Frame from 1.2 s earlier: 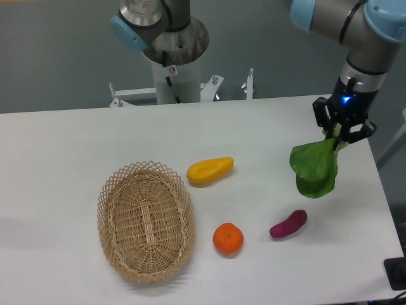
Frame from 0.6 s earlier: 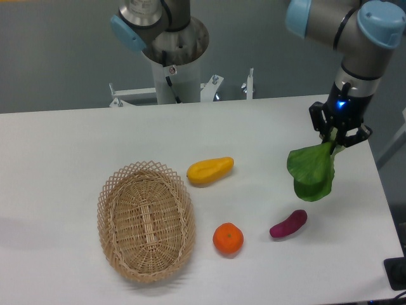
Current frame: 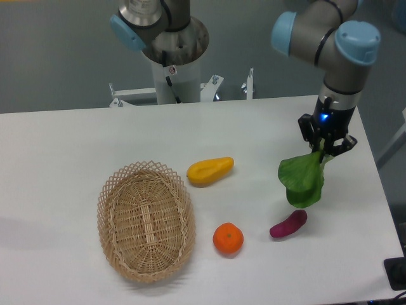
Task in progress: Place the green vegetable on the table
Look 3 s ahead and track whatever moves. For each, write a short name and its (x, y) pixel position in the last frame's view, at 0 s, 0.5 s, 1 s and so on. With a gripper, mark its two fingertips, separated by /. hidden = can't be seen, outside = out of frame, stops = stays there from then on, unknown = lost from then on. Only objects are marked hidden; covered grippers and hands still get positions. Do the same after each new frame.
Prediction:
green leafy bok choy: (304, 177) (285, 171) (273, 168) stops
gripper: (320, 160)/(313, 156) (304, 154)/(298, 149) (286, 152)/(281, 146) (308, 159)/(284, 138) (356, 152)/(323, 135) (400, 125)/(360, 110) outside/(376, 93)

